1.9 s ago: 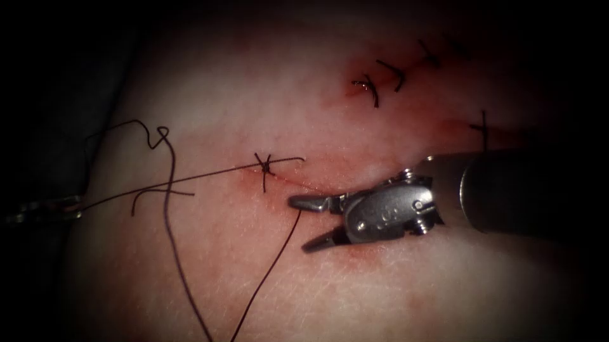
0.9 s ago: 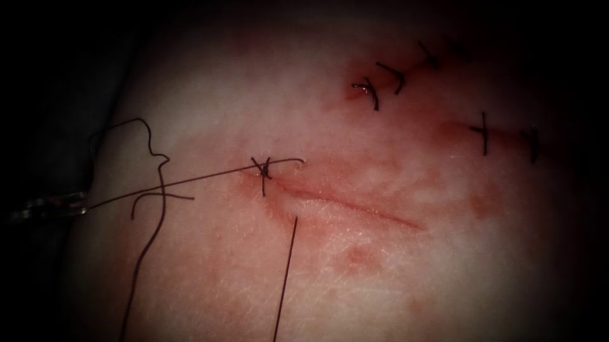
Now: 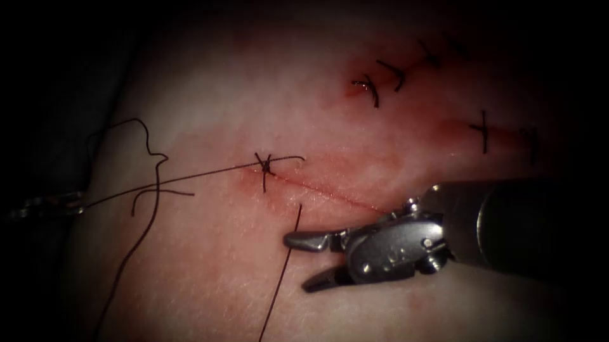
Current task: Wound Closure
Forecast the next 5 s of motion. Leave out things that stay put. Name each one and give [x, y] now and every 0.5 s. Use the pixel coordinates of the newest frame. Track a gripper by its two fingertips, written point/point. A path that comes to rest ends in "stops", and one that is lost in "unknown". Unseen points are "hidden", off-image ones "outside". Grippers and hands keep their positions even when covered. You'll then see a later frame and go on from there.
black suture thread: [160, 192] [200, 176] [197, 173] [188, 178] [181, 185] [181, 182] [195, 183] [209, 190] [209, 195] [213, 187] [229, 170]
curved suture needle: [90, 172] [92, 172] [94, 173] [95, 172] [94, 172] [94, 172] [95, 172] [96, 171] [101, 169] [144, 114] [220, 62]
left gripper: [84, 196]/[84, 210] [86, 196]/[86, 210] [87, 195]/[87, 209] [87, 195]/[87, 209] [87, 195]/[87, 209] [88, 195]/[88, 209] [88, 195]/[88, 209] [90, 195]/[90, 209] [95, 194]/[95, 208] [139, 134]/[140, 148] [221, 71]/[221, 84]
right gripper: [285, 239]/[303, 287] [287, 210]/[288, 219] outside [271, 328]/[290, 341] [280, 264]/[300, 297] [280, 216]/[289, 240] [277, 263]/[279, 273] [277, 328]/[279, 333] [290, 337]/[304, 341] [342, 303]/[350, 341] [353, 296]/[360, 341]

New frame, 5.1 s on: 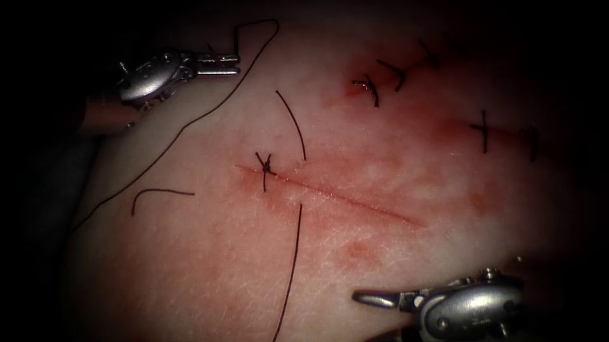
curved suture needle: [237, 52] [231, 90] stops
left gripper: [239, 59]/[239, 71] [197, 46]/[201, 109] [138, 108]/[138, 193] [160, 223]/[159, 296] [218, 307]/[205, 341] [251, 326]/[228, 341] outside outside [254, 307]/[251, 318] [259, 268]/[257, 281] [268, 260]/[266, 273]
right gripper: [353, 296]/[360, 341] [350, 293]/[357, 340] [344, 297]/[352, 341] [343, 300]/[351, 341] [344, 301]/[352, 341] [343, 303]/[352, 341] [343, 306]/[351, 341] [341, 304]/[350, 341] [330, 272]/[333, 315] [306, 197]/[294, 249] [278, 176]/[267, 213]

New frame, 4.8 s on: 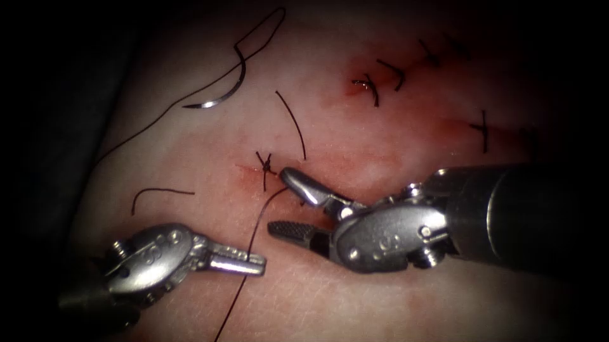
black suture thread: [230, 163] [232, 163] [236, 163] [236, 163] [236, 163] [236, 163] [221, 176] [207, 180] [202, 176] [202, 171] [211, 179]
curved suture needle: [231, 92] [231, 92] [229, 95] [225, 98] [224, 99] [224, 99] [212, 106] [195, 112] [178, 117] [163, 121] [154, 127]
left gripper: [265, 260]/[264, 274] [271, 259]/[269, 273] [264, 236]/[250, 331] [263, 255]/[253, 339] [266, 292]/[260, 329] [261, 311]/[257, 323] [209, 270]/[208, 281] [175, 238]/[174, 250] [174, 207]/[174, 219] [197, 174]/[197, 185] [233, 162]/[233, 172]
right gripper: [283, 173]/[267, 227] [270, 180]/[266, 191] [314, 152]/[310, 162] [324, 146]/[320, 157] [326, 144]/[322, 156] [326, 147]/[322, 159] [323, 171]/[309, 223] [329, 154]/[324, 182] [294, 149]/[295, 159] [236, 159]/[238, 169] [205, 158]/[206, 169]

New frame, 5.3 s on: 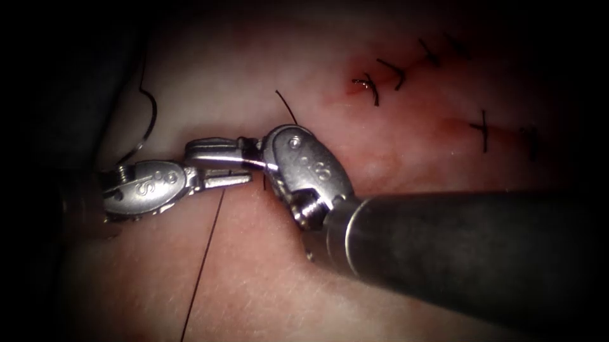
black suture thread: [225, 190] [243, 209] [231, 205] [225, 196] [223, 190] [231, 192] [238, 203] [249, 208] [255, 202] stops
curved suture needle: [149, 132] [149, 132] [149, 132] [147, 133] [139, 138] [137, 140] [136, 143] [136, 144] [133, 144] [131, 144] hidden
left gripper: [249, 170]/[250, 179] [267, 209]/[267, 219] [260, 204]/[260, 216] [254, 184]/[253, 195] [257, 155]/[255, 164] [266, 166]/[264, 174] [270, 189]/[269, 198] [283, 188]/[282, 197] [294, 164]/[293, 173] [302, 145]/[302, 155] [297, 144]/[296, 154]
right gripper: [186, 146]/[186, 157] [229, 111]/[216, 166] [238, 140]/[233, 194] [241, 178]/[252, 230] [246, 216]/[266, 257] [242, 193]/[246, 206] [245, 145]/[239, 173] [263, 133]/[243, 177] [277, 110]/[254, 149] [289, 94]/[264, 126] [287, 101]/[271, 122]

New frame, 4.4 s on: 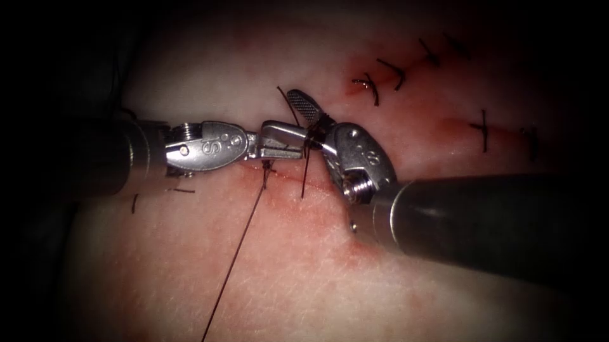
black suture thread: [259, 198] [255, 198] [252, 198] [242, 194] [235, 185] [233, 171] [240, 171] [230, 173] [220, 175] [220, 185] [233, 201]
left gripper: [304, 145]/[303, 155] [298, 145]/[297, 154] [293, 144]/[292, 154] [289, 114]/[289, 122] [294, 48]/[294, 55] [290, 0]/[290, 3] [304, 0]/[304, 0] [275, 34]/[274, 38] [246, 68]/[244, 76] [231, 129]/[228, 140] [238, 188]/[236, 198]
right gripper: [289, 92]/[263, 126] [287, 99]/[269, 122] [285, 106]/[276, 118] [283, 136]/[278, 144] [289, 181]/[283, 188] [289, 203]/[283, 211] [278, 230]/[270, 237] [282, 240]/[265, 263] [286, 251]/[260, 289] [287, 223]/[262, 261] [262, 157]/[257, 167]

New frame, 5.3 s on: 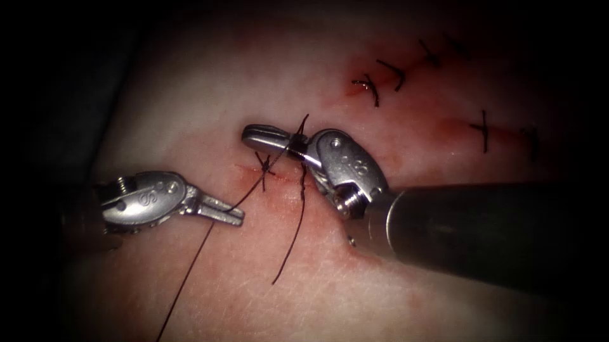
black suture thread: [240, 204] [243, 211] [247, 217] [251, 223] [256, 228] [261, 233] [273, 233] [282, 228] [287, 218] stops
left gripper: [244, 214]/[241, 224] [255, 205]/[252, 215] [267, 196]/[263, 205] [262, 212]/[258, 221] [252, 234]/[248, 244] [243, 257]/[239, 266] [226, 309]/[221, 318] [221, 338]/[217, 341] outside outside outside
right gripper: [246, 128]/[243, 139] [241, 187]/[255, 210] [236, 247]/[267, 281] [246, 248]/[273, 277] [260, 235]/[278, 254] [274, 222]/[284, 232] [293, 193]/[301, 200] [306, 162]/[313, 169] [303, 133]/[310, 141] [300, 121]/[306, 130] [299, 123]/[305, 131]

